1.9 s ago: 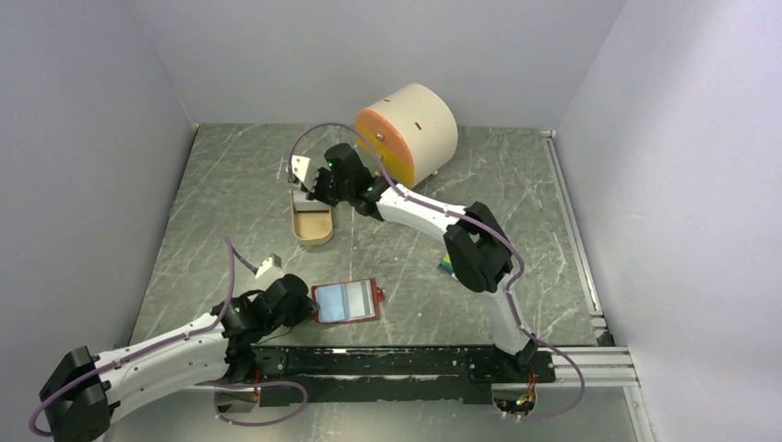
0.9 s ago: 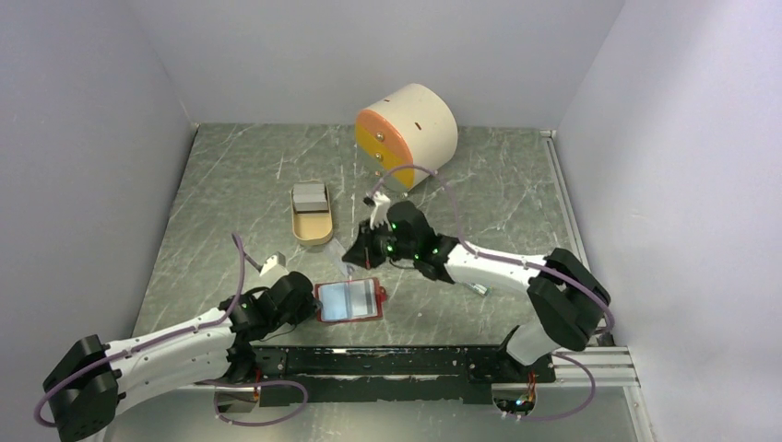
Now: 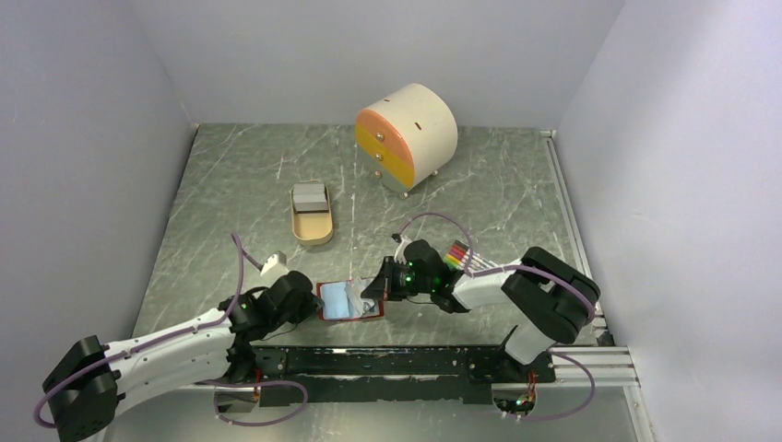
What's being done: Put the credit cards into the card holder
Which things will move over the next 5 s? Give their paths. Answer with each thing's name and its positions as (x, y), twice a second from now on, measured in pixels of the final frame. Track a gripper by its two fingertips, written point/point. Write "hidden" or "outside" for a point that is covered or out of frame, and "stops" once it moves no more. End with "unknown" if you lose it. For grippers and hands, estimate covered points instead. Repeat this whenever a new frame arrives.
robot's right gripper: (363, 295)/(363, 295) (366, 295)/(366, 295) (362, 298)/(362, 298) (358, 297)/(358, 297) (359, 295)/(359, 295) (359, 295)/(359, 295) (358, 287)/(364, 288) (364, 290)/(371, 290) (354, 296)/(362, 295) (349, 297)/(357, 297) (347, 299)/(355, 298)

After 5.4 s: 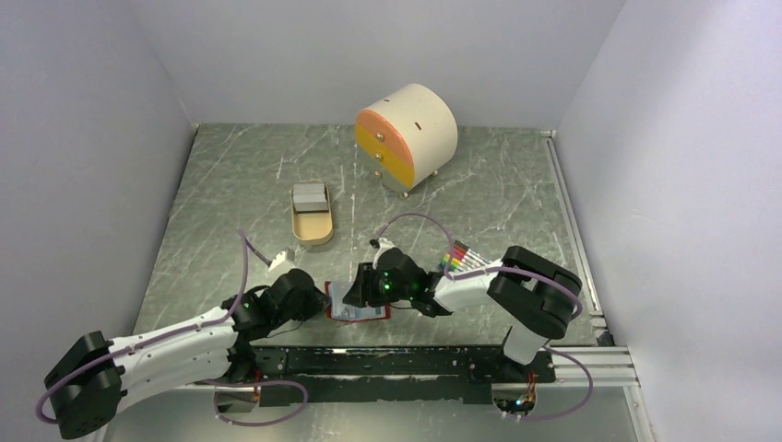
robot's right gripper: (343, 300)/(353, 299) (335, 301)/(350, 298) (337, 299)/(352, 299) (339, 291)/(354, 295) (343, 288)/(355, 291) (348, 286)/(361, 287) (356, 285)/(370, 286) (342, 276)/(361, 277) (346, 279)/(364, 281) (347, 283)/(363, 284) (353, 281)/(369, 282)

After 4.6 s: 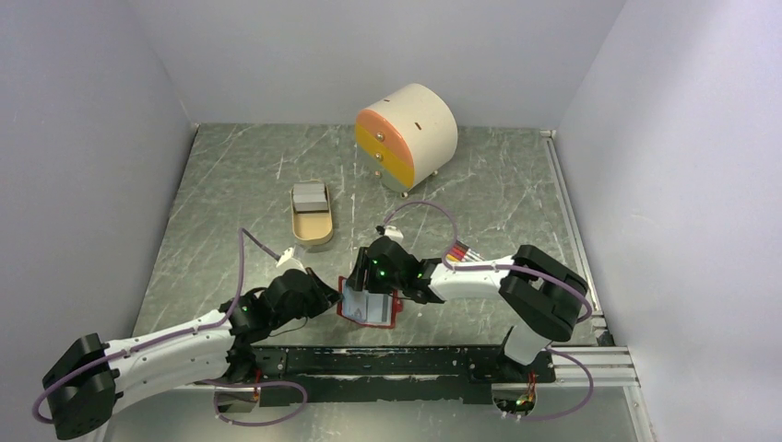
red card holder: (368, 303) (365, 303) (364, 303) (362, 304) (358, 304) (352, 303) (345, 303) stops
robot's left gripper: (341, 295)/(342, 295) (339, 295)/(340, 295) (336, 296)/(337, 296) (335, 296)/(336, 296) (328, 300)/(329, 300) (322, 301)/(323, 300) (315, 300)/(316, 300) stops
robot's right gripper: (348, 282)/(364, 284) (355, 282)/(371, 283) (363, 284)/(378, 285) (366, 285)/(383, 285) (379, 279)/(397, 278) (336, 240)/(355, 229) (313, 221)/(325, 199) (312, 213)/(318, 191) (313, 211)/(316, 190) (313, 205)/(315, 192) (311, 199)/(312, 195)

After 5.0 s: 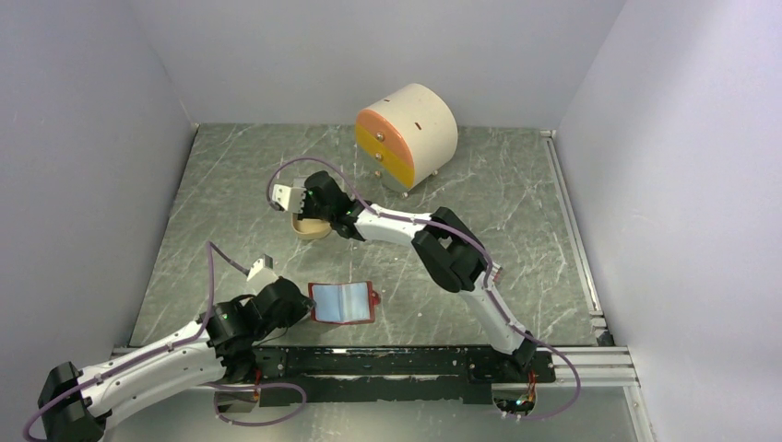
grey credit card: hidden hidden hidden (309, 186) (307, 186) hidden hidden hidden (310, 209) stops
robot's right gripper: (311, 199)/(312, 196) (313, 200)/(313, 200) (311, 193)/(311, 193) (325, 194)/(325, 194) (302, 184)/(302, 184) (310, 196)/(310, 196) (312, 193)/(312, 192) (312, 191)/(312, 191) (312, 202)/(316, 189) (309, 200)/(315, 177) (309, 195)/(313, 177)

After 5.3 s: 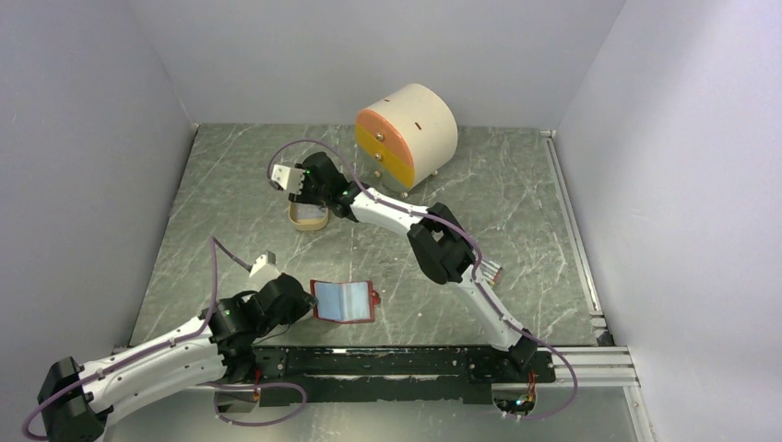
grey credit card: hidden hidden hidden hidden hidden hidden hidden hidden hidden (329, 217) (350, 268)
robot's right gripper: (309, 191)/(312, 176) (309, 198)/(313, 176) (310, 197)/(314, 176) (310, 192)/(313, 179) (308, 188)/(309, 186) (308, 189)/(308, 188) (309, 188)/(309, 186) (309, 185)/(309, 184) (306, 178)/(306, 178) (320, 194)/(320, 194) (359, 266)/(359, 266)

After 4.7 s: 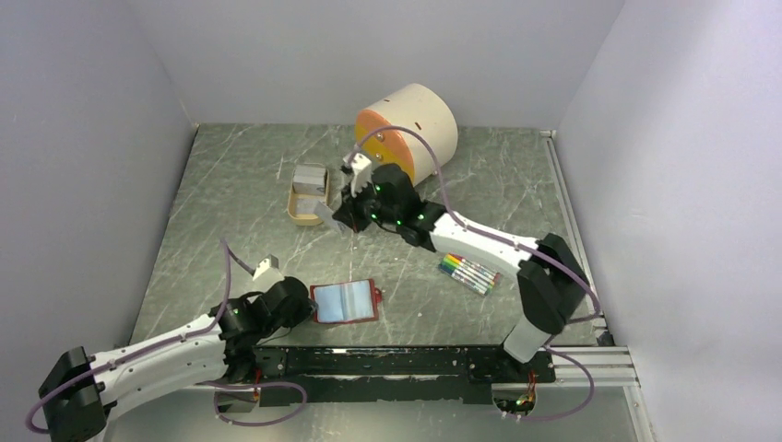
grey credit card: (329, 217) (357, 282) (360, 294) (360, 297) (358, 298) (358, 297) (358, 297) (358, 297) (358, 298) (353, 300) (346, 302)
robot's right gripper: (334, 216)/(334, 216) (366, 284)/(366, 284) (365, 288)/(365, 288) (364, 291)/(364, 291) (361, 294)/(361, 294) (360, 294)/(360, 294) (355, 296)/(361, 298) (350, 296)/(361, 297) (352, 297)/(366, 297) (350, 304)/(362, 302) (344, 306)/(357, 304)

